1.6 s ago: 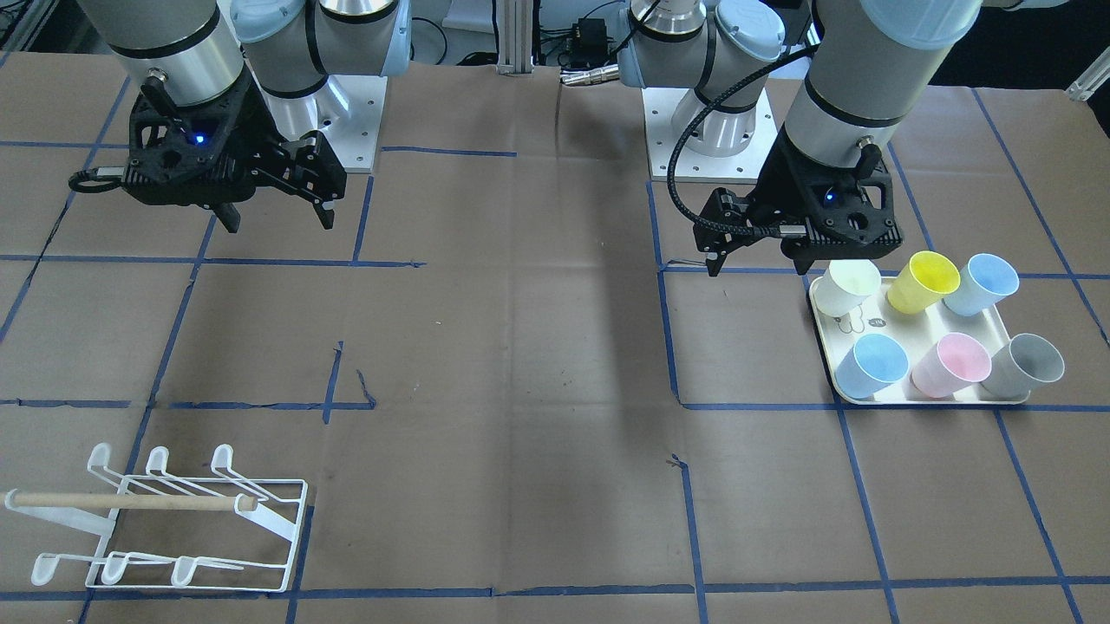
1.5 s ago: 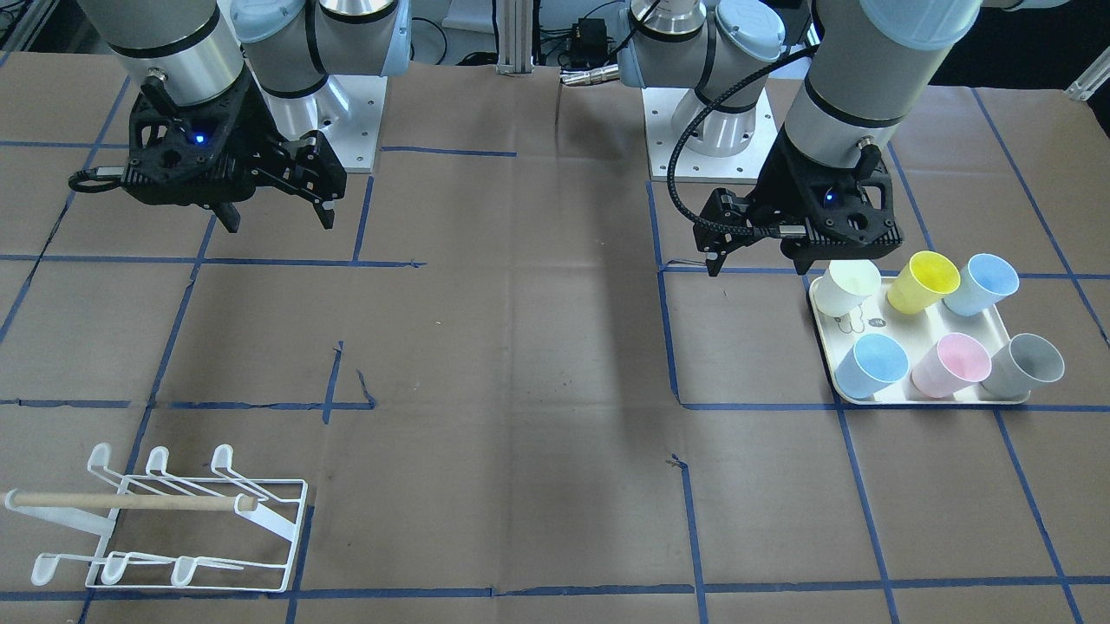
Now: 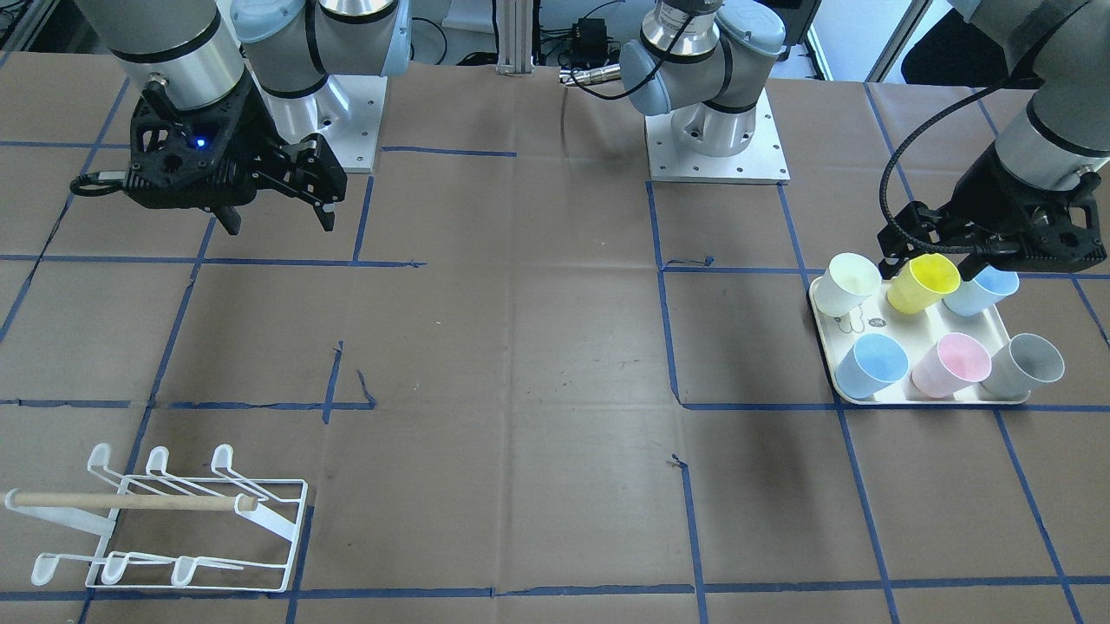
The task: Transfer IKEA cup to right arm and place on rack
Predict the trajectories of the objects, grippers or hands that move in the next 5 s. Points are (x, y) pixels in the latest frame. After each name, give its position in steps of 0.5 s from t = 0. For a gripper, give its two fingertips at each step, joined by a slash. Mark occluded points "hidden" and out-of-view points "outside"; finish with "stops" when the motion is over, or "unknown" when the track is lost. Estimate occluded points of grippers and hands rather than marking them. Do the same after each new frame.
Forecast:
light blue cup: (871, 366) (871, 366) (871, 366) (871, 366) (871, 366) (871, 366) (885, 369) (909, 368) (944, 363) (896, 369) (798, 383)
robot's left gripper: (957, 276)/(884, 275) (934, 308)/(867, 308) (891, 331)/(830, 330) (882, 350)/(823, 347) (886, 358)/(827, 355) (878, 361)/(838, 359) (863, 362)/(861, 362) (899, 351)/(898, 351) (941, 339)/(939, 339) (866, 365)/(864, 364) (757, 353)/(756, 351)
robot's right gripper: (328, 224)/(243, 228) (328, 226)/(243, 229) (328, 226)/(243, 229) (327, 226)/(242, 230) (328, 228)/(243, 232) (328, 228)/(243, 232) (328, 228)/(244, 232) (329, 229)/(244, 233) (330, 229)/(245, 233) (329, 235)/(243, 240) (343, 260)/(256, 270)

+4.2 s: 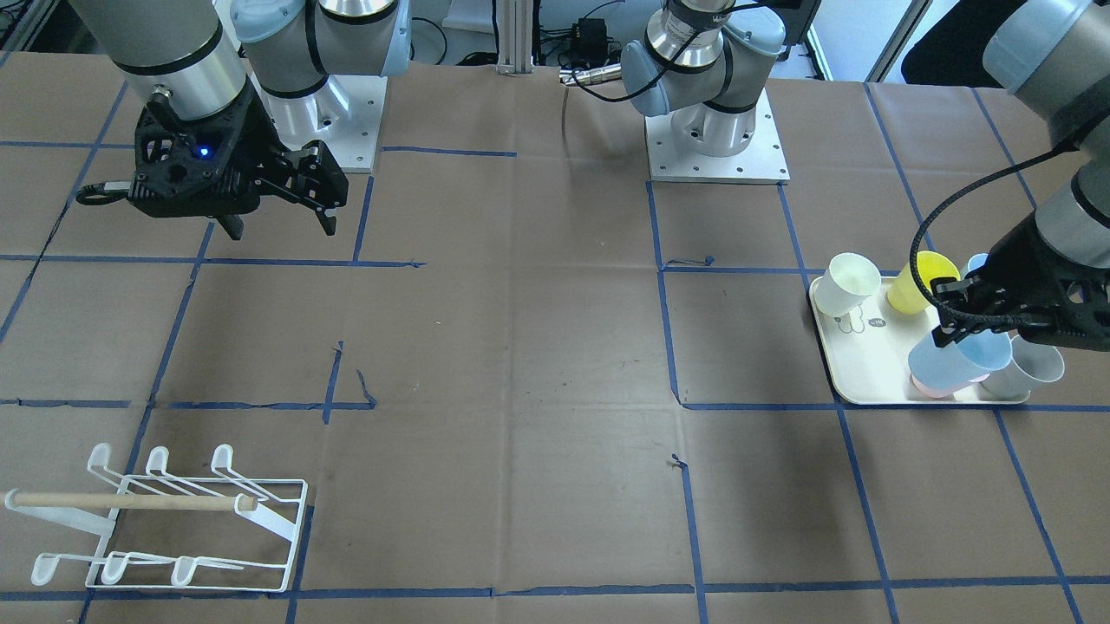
light blue cup: (957, 361) (860, 374) (763, 388) (658, 375) (559, 348) (534, 348) (528, 346) stops
robot's left gripper: (920, 349)/(918, 349) (833, 363)/(832, 362) (713, 348)/(712, 346) (631, 330)/(630, 328) (560, 307)/(558, 305) (535, 309)/(534, 307) (523, 301)/(522, 299) stops
robot's right gripper: (329, 230)/(245, 234) (328, 242)/(242, 247) (359, 270)/(274, 282) (388, 298)/(326, 311) (390, 285)/(372, 299) (383, 275)/(398, 283) (397, 278)/(411, 283) (449, 280)/(453, 282) (484, 312)/(482, 311) (492, 345)/(489, 340) (502, 359)/(496, 351)

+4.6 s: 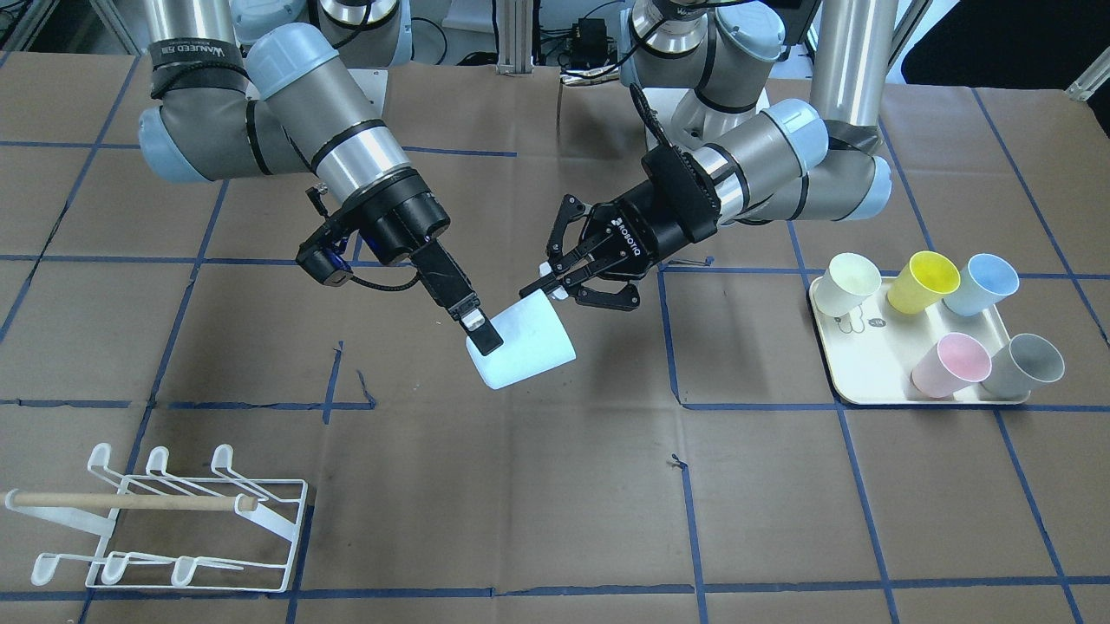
light blue cup: (520, 341) (522, 341) (523, 341) (524, 341) (525, 341) (499, 360) (463, 385) (333, 460) (202, 536) (120, 586) (133, 587)
robot's left gripper: (522, 301)/(521, 299) (522, 301)/(521, 300) (523, 302)/(521, 300) (523, 302)/(521, 299) (532, 314)/(520, 295) (578, 341)/(525, 267) (660, 337)/(601, 271) (753, 364)/(683, 338) (771, 322)/(697, 327) (777, 279)/(700, 283) (788, 272)/(709, 273)
robot's right gripper: (494, 353)/(490, 346) (506, 357)/(500, 349) (504, 362)/(498, 355) (506, 368)/(501, 361) (506, 367)/(501, 361) (505, 369)/(501, 363) (443, 412)/(443, 403) (335, 486)/(325, 481) (210, 573)/(160, 581) outside outside

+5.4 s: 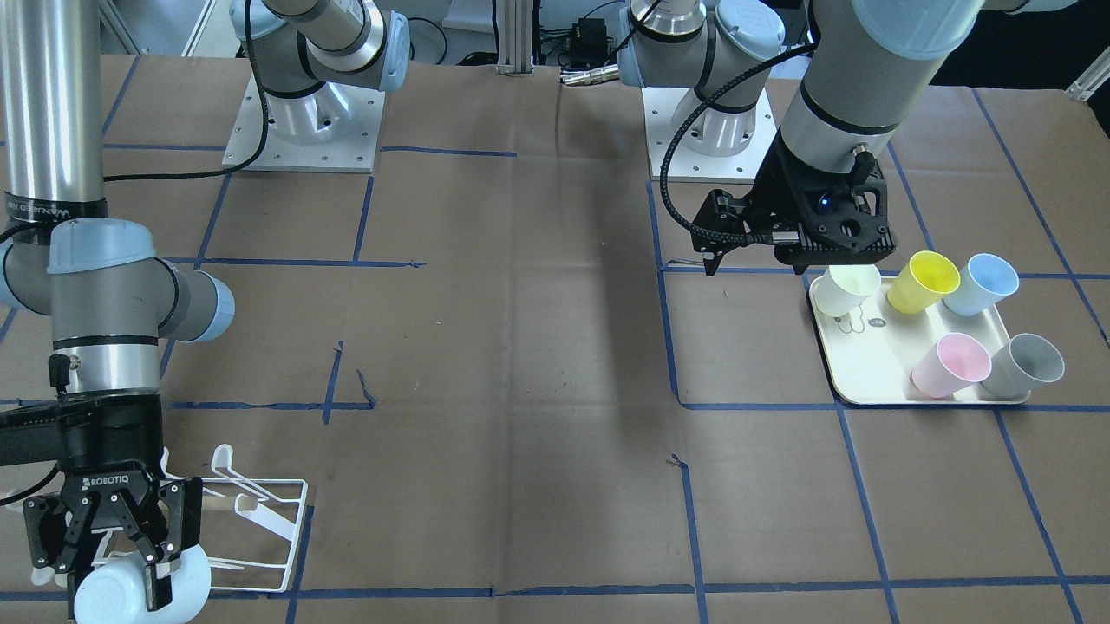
light blue cup: (142, 588) (168, 577) (180, 576) (192, 576) stops
robot's right gripper: (153, 608)/(85, 615) (178, 590)/(104, 596) (182, 583)/(91, 589) (179, 582)/(87, 590) (207, 573)/(111, 586) (296, 506)/(209, 527) (384, 432)/(336, 454) (415, 382)/(405, 397) (423, 373)/(421, 387) (424, 375)/(421, 389) (425, 384)/(422, 395)

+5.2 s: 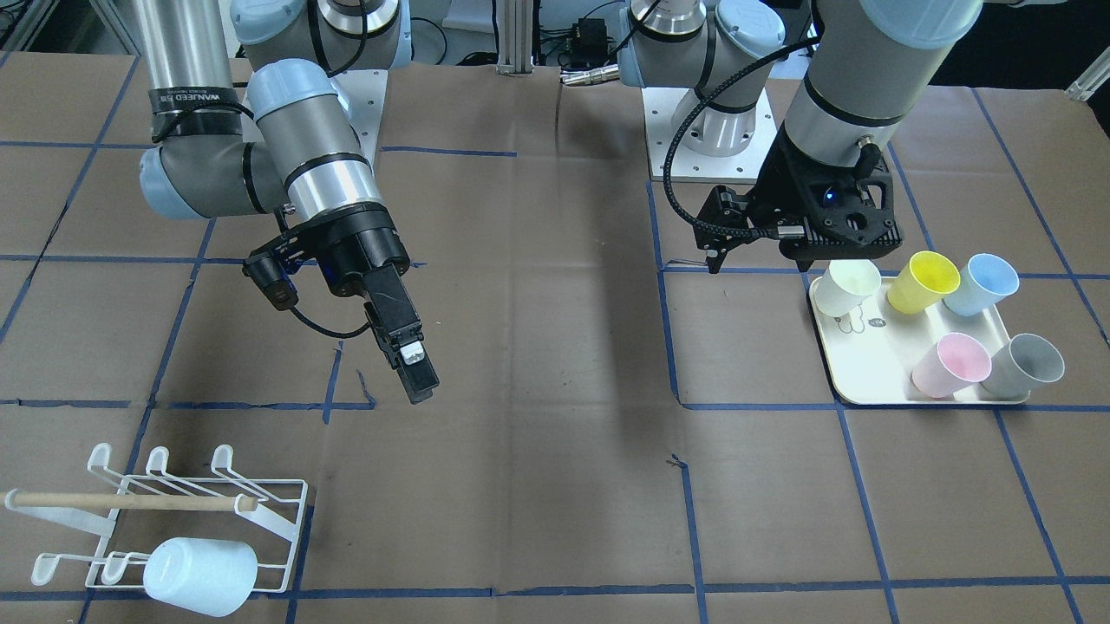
robot's left gripper: (796, 266)/(715, 268) (796, 266)/(715, 268) (796, 266)/(715, 268) (796, 266)/(715, 267) (796, 265)/(716, 267) (796, 266)/(716, 267) (796, 266)/(716, 267) (796, 266)/(716, 268) (806, 262)/(727, 262) (854, 264)/(778, 261) (919, 276)/(850, 271)

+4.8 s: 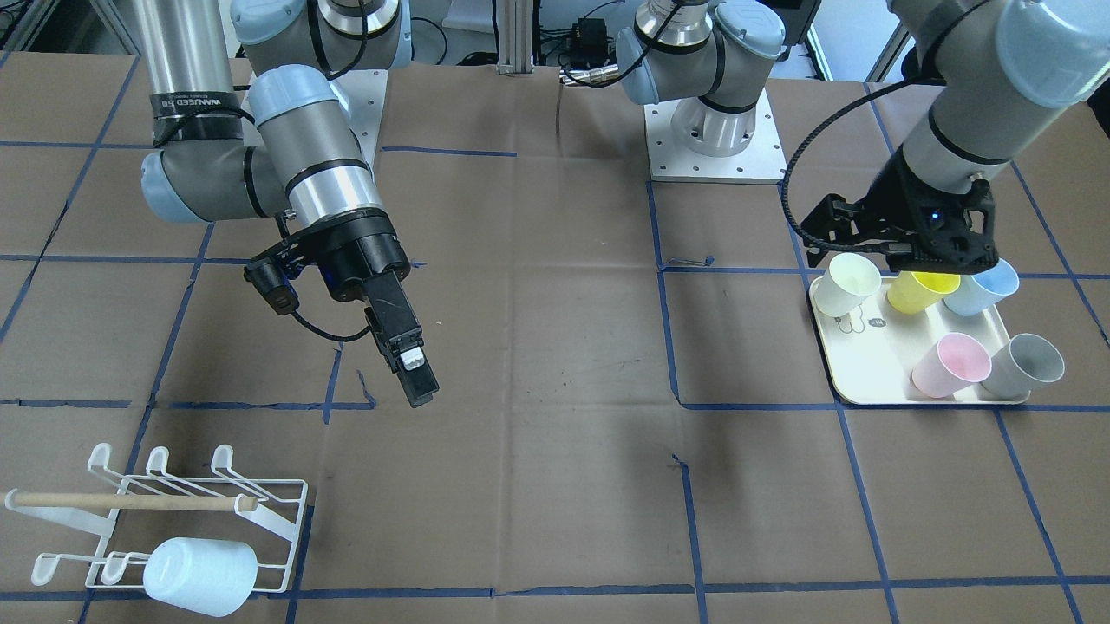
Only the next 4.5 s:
cream white cup: (846, 286) (846, 286) (846, 286) (846, 286) (846, 286) (846, 286) (851, 285) (866, 293) (882, 312) (899, 331)
robot's left gripper: (900, 268)/(828, 264) (911, 282)/(846, 276) (882, 273)/(823, 269) (867, 271)/(811, 267) (856, 274)/(802, 272) (840, 276)/(795, 275) (828, 279)/(823, 278) (861, 275)/(859, 275) (932, 279)/(930, 279) (894, 306)/(891, 305)

